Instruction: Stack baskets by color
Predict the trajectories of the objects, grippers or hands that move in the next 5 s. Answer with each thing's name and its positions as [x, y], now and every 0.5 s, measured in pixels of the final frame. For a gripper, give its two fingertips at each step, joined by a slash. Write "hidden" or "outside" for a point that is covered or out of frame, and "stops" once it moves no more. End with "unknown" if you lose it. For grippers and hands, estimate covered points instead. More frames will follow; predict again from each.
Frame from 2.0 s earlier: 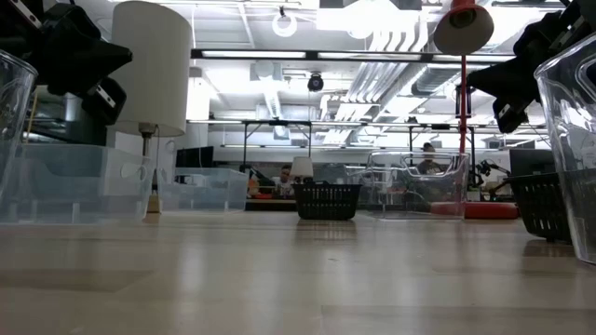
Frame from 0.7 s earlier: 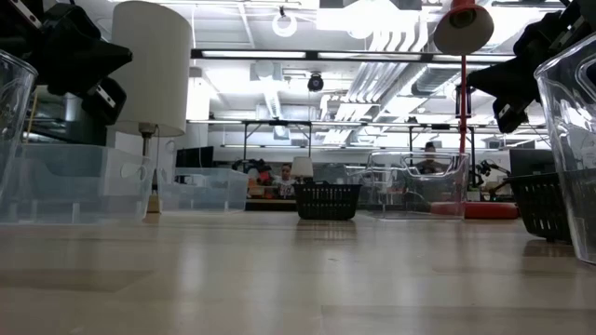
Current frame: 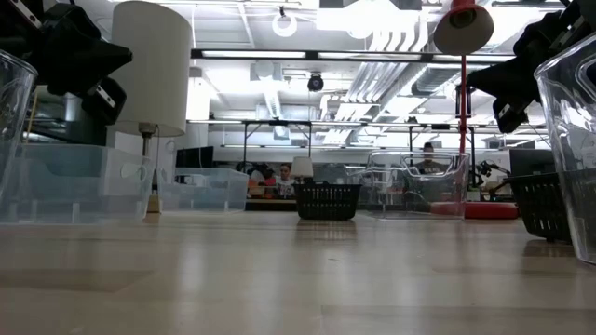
robot's left gripper: [128, 54]/[128, 54] [128, 54]/[128, 54] [128, 54]/[128, 54] [128, 54]/[128, 54] [128, 54]/[128, 54] [128, 54]/[128, 54] [128, 54]/[128, 54] [128, 54]/[128, 54] [128, 54]/[128, 54] [139, 51]/[139, 51] outside
robot's right gripper: [467, 83]/[467, 83] [467, 83]/[467, 83] [467, 83]/[467, 83] [467, 83]/[467, 83] [467, 83]/[467, 83] [467, 83]/[467, 83] [467, 83]/[467, 83] [467, 83]/[467, 83] outside outside outside

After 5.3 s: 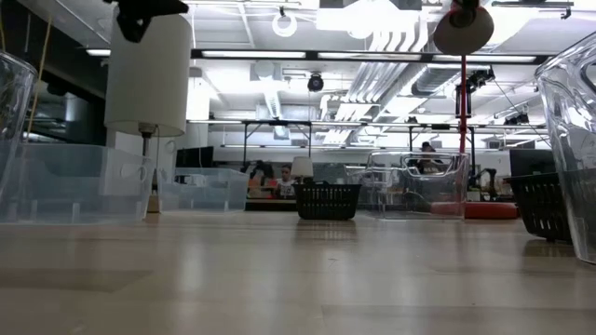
black slotted basket: [561, 207] [561, 207] [561, 207] [556, 206] [546, 206] [441, 135] [336, 65] [332, 107] [328, 150] [324, 168] [312, 175]
black slotted basket: [327, 201] [327, 201] [327, 201] [327, 201] [327, 201] [327, 201] [327, 201] [327, 201] [327, 201] [324, 201] [315, 201]
robot's left gripper: [189, 7]/outside [193, 9]/outside [193, 9]/outside [193, 9]/outside [193, 9]/outside outside outside stops
robot's right gripper: outside [565, 83]/[549, 105] outside/[573, 184] outside/[571, 203] [577, 198]/[575, 198] [417, 85]/[417, 85] [350, 78]/[351, 78] [339, 128]/[339, 128] [344, 155]/[344, 155] [349, 160]/[349, 160] [337, 165]/[337, 165]

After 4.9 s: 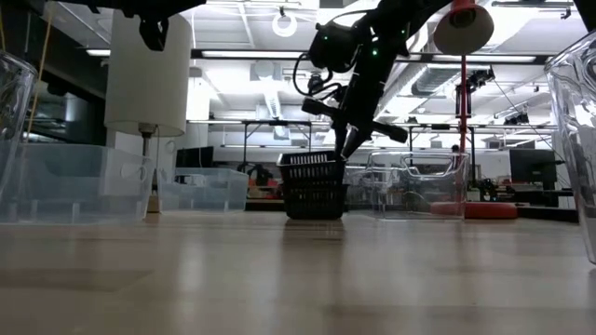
black slotted basket: [312, 173] [314, 181] [315, 197] stops
robot's left gripper: outside outside outside outside outside outside [209, 3]/outside outside outside outside outside
robot's right gripper: [337, 164]/[337, 164] [335, 164]/[339, 166] [322, 142]/[344, 148] [390, 123]/[402, 129] outside/[376, 21] outside/[378, 7] outside stops

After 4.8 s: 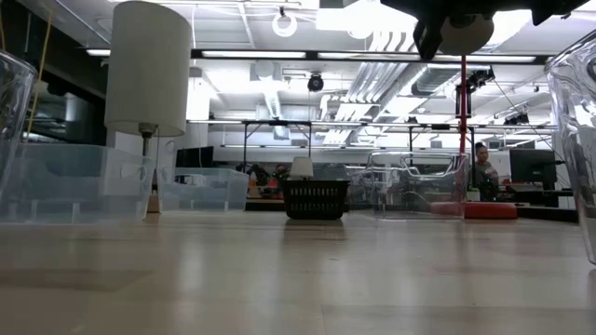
black slotted basket: hidden hidden hidden hidden hidden hidden hidden [244, 13] [284, 77] [316, 151] [309, 156]
clear plastic bin: [9, 126] [9, 126] [9, 126] [9, 126] [9, 126] hidden [4, 84] stops
robot's left gripper: outside outside outside outside outside outside outside [189, 11]/[189, 11] [298, 103]/[298, 103] [296, 140]/[296, 140] [290, 144]/[291, 144]
robot's right gripper: outside outside outside outside [381, 0]/[381, 0] [381, 0]/[381, 0] [381, 0]/[381, 0] outside outside outside outside

